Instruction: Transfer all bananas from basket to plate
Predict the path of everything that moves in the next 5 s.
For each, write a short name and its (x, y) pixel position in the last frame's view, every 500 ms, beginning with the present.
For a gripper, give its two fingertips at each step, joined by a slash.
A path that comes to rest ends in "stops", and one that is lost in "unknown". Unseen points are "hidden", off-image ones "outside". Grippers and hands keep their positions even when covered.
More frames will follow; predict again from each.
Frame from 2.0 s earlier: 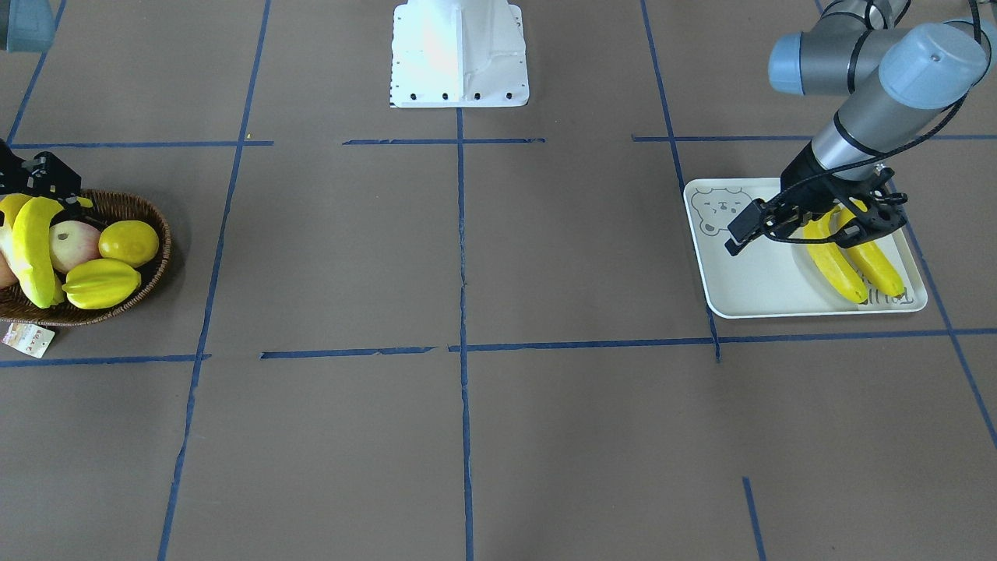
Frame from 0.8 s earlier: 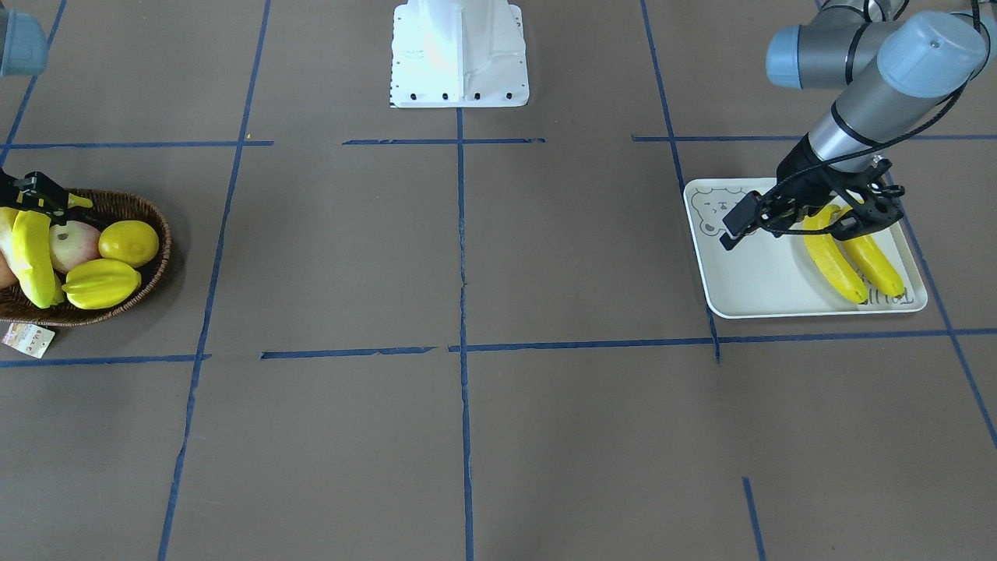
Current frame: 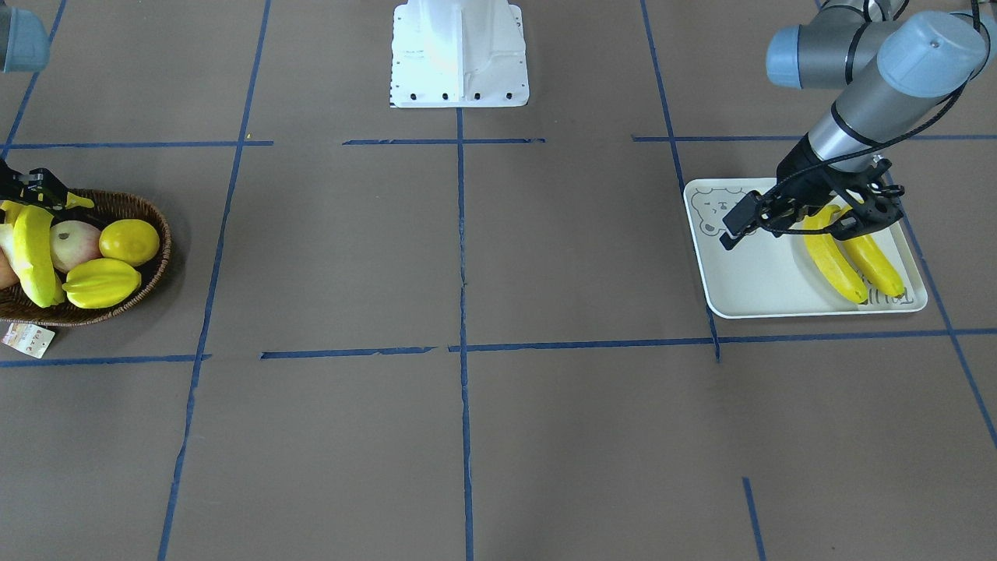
bright yellow banana: (34, 252) (36, 255) (37, 257) (35, 249) (73, 232) (132, 213) (237, 194) (361, 176) (404, 162) (425, 153) (435, 150)
robot's left gripper: (771, 234)/(726, 245) (771, 233)/(726, 244) (770, 232)/(725, 242) (770, 231)/(725, 242) (770, 231)/(725, 242) (749, 233)/(702, 240) (672, 228)/(624, 231) (590, 209)/(546, 204) (514, 184)/(474, 171) (474, 178)/(431, 162) (454, 171)/(410, 157)
robot's right gripper: (63, 215)/(5, 221) (61, 218)/(20, 222) (58, 218)/(26, 222) (55, 212)/(26, 216) (46, 178)/(15, 182) (111, 169)/(79, 177) (282, 150)/(253, 159) (367, 132)/(339, 141) (407, 119)/(380, 128) (428, 109)/(402, 118) (433, 106)/(407, 116)

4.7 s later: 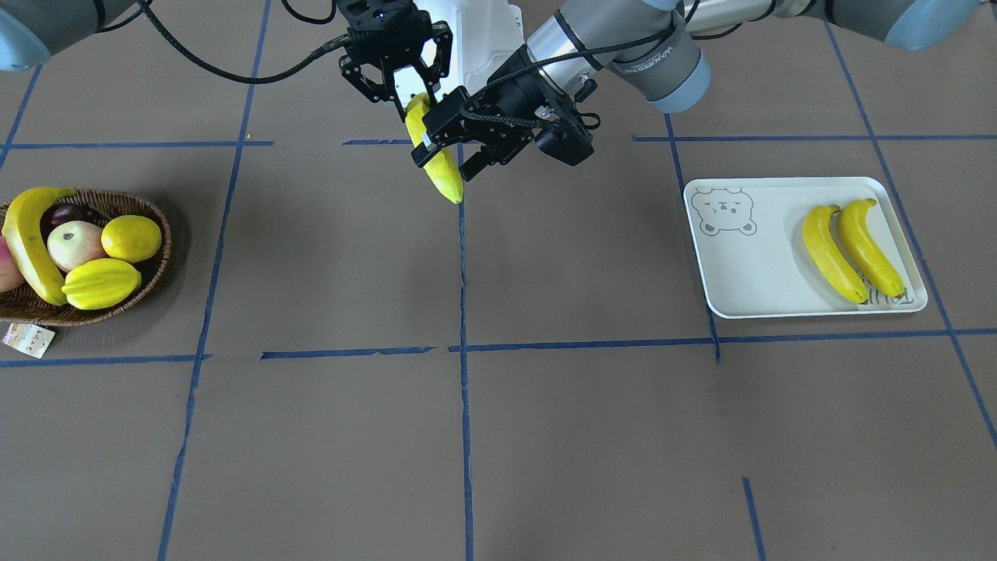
bright yellow banana: (435, 150) (435, 150) (438, 151) (481, 171) (523, 192) (626, 204) (737, 227) (770, 238) (789, 244) (797, 245) (794, 252)
robot's left gripper: (461, 176)/(417, 162) (450, 169)/(408, 156) (434, 170)/(417, 164) (441, 178)/(424, 173) (513, 215)/(494, 216) (634, 220)/(614, 224) (744, 244)/(724, 250) (787, 261)/(767, 269) (799, 265)/(780, 273) (810, 265)/(790, 274) (818, 261)/(771, 280)
robot's right gripper: (432, 106)/(406, 116) (433, 106)/(407, 116) (433, 105)/(406, 115) (441, 78)/(381, 104) (412, 59)/(350, 87) (381, 61)/(319, 85) (369, 71)/(306, 93) stops

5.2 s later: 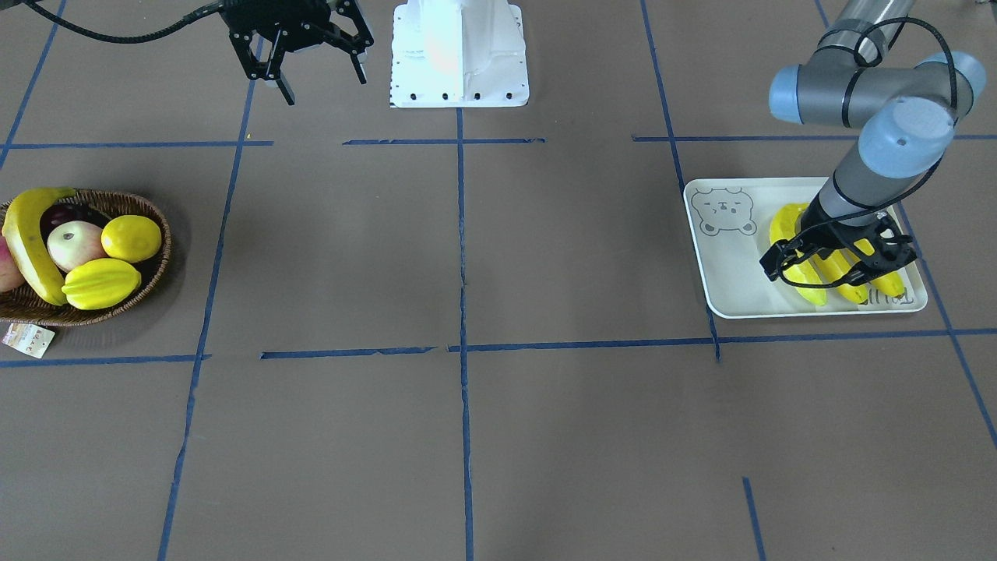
darker yellow banana: (28, 243) (28, 243) (28, 243) (28, 243) (28, 243) (28, 243) (28, 243) (28, 243) (28, 243) (32, 247) (11, 264)
robot's left gripper: (818, 257)/(771, 276) (806, 236)/(757, 251) (793, 228)/(743, 241) (782, 226)/(733, 238) (781, 226)/(732, 238) (779, 226)/(730, 238) (777, 227)/(728, 239) (775, 226)/(725, 238) stops
robot's right gripper: (360, 81)/(296, 102) (304, 103)/(236, 117) (197, 115)/(122, 127) (86, 137)/(8, 155) (39, 180)/outside (22, 200)/outside (19, 202)/outside (40, 202)/outside (55, 201)/outside (49, 210)/(22, 219) (13, 206)/outside

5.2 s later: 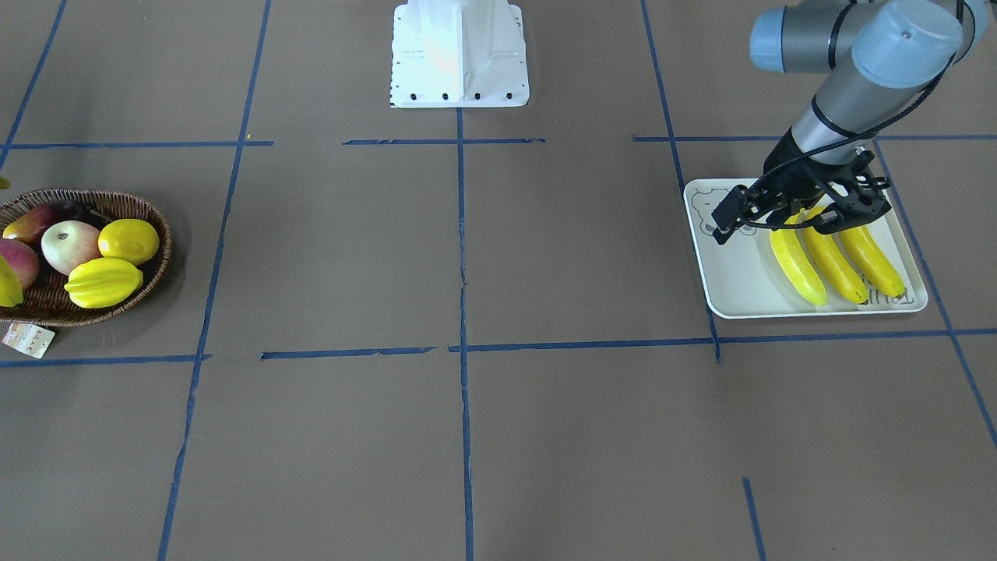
darker yellow banana: (2, 271) (41, 256) (168, 245) (308, 235) (435, 225) (444, 220) (453, 214) (457, 211) (459, 209) (468, 216) (528, 225)
robot's left gripper: (768, 227)/(719, 239) (751, 231)/(701, 241) (680, 227)/(629, 235) (614, 230)/(569, 236) (551, 225)/(514, 227) (509, 226)/(474, 227) (485, 235)/(450, 237) (475, 229)/(440, 231) (460, 233)/(444, 232) (462, 235)/(448, 234) (526, 260)/(512, 263)
robot's right gripper: outside (48, 202)/(21, 215) (258, 213)/(233, 225) (390, 195)/(366, 207) (435, 181)/(411, 193) (445, 175)/(421, 187) (451, 169)/(428, 182) (456, 167)/(432, 180) (457, 166)/(434, 179) (464, 147)/(419, 173) (450, 124)/(392, 156)

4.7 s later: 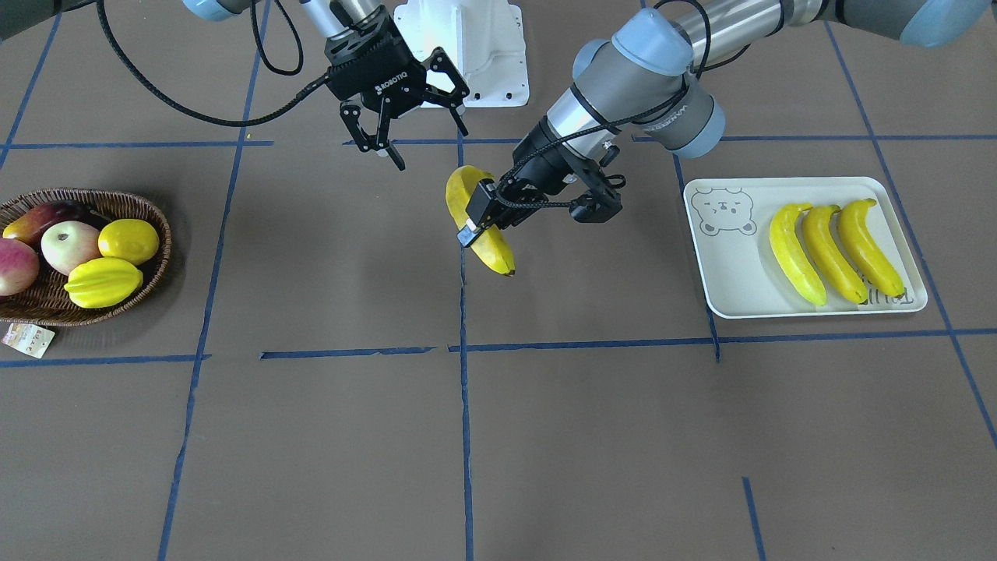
darker yellow banana: (475, 221) (580, 229) (685, 236) (740, 242) (744, 247) stops
robot's left gripper: (478, 242)/(464, 243) (598, 266)/(582, 270) (712, 262)/(696, 267) (755, 258)/(738, 265) (787, 249)/(741, 266) (880, 245)/(827, 255) outside/(953, 228) outside outside outside outside
robot's right gripper: (462, 132)/(405, 164) (438, 128)/(379, 159) (428, 136)/(368, 165) (426, 138)/(367, 166) (392, 156)/(330, 180) (244, 206)/(173, 228) (36, 247)/outside outside outside outside outside

